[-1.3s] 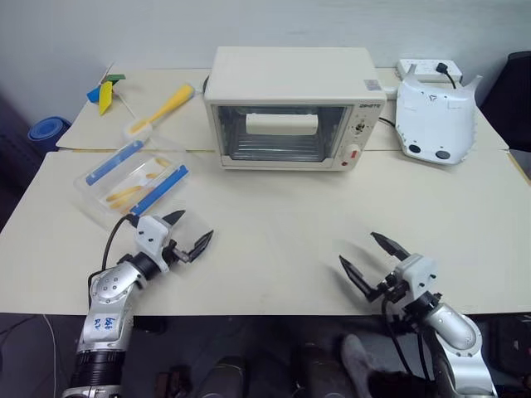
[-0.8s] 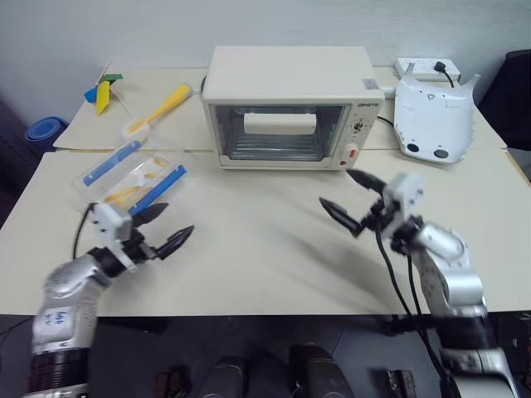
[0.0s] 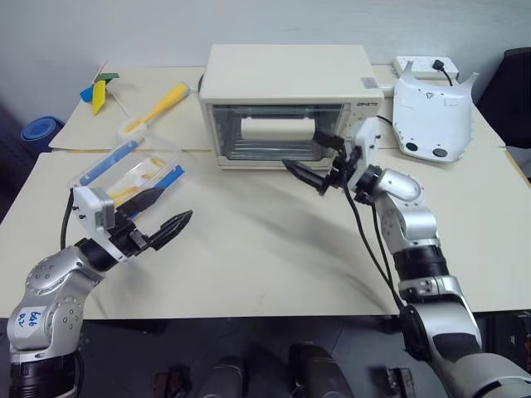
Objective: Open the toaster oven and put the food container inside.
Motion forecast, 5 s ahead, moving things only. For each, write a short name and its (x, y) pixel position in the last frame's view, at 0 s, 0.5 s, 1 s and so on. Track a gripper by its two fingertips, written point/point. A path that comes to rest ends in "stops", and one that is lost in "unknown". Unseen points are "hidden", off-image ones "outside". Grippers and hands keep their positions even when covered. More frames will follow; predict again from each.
clear food container with blue clips: (134, 180) (134, 180) (134, 180) (134, 180) (134, 180) (134, 180) (128, 178) (186, 173) (260, 174) (262, 180) (269, 175)
glass toaster oven door: (278, 140) (277, 168) (276, 191) (276, 196) stops
left gripper: (164, 188)/(192, 211) (189, 187)/(207, 200) (224, 195)/(227, 199) (144, 230)/(161, 232) (83, 219)/(97, 222) (103, 193)/(106, 198) (102, 192)/(105, 196) (146, 176)/(147, 181) (217, 165)/(217, 174) (202, 142)/(210, 148) (221, 169)/(225, 173)
right gripper: (310, 135)/(282, 161) (324, 182)/(300, 214) (343, 220)/(322, 254) (343, 193)/(319, 233) (322, 186)/(303, 229) (311, 188)/(294, 233) (312, 188)/(293, 232) (329, 196)/(307, 238) (347, 204)/(321, 243) (349, 204)/(322, 240) (317, 204)/(305, 220)

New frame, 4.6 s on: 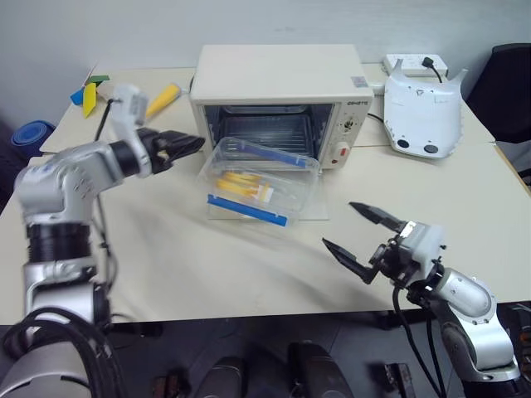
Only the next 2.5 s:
clear food container with blue clips: (260, 182) (271, 173) (272, 147) (263, 128) (269, 128) (270, 129)
glass toaster oven door: (276, 196) (276, 196) (276, 196) (276, 196) (276, 196) (272, 169)
left gripper: (195, 136)/(205, 141) (227, 177)/(230, 181) (238, 169)/(240, 172) (230, 165)/(232, 168) (186, 201)/(191, 233) (151, 173)/(166, 205)
right gripper: (348, 203)/(322, 239) (309, 204)/(301, 216) (293, 177)/(292, 180) (302, 157)/(301, 160) (327, 199)/(326, 202) (325, 171)/(325, 174)

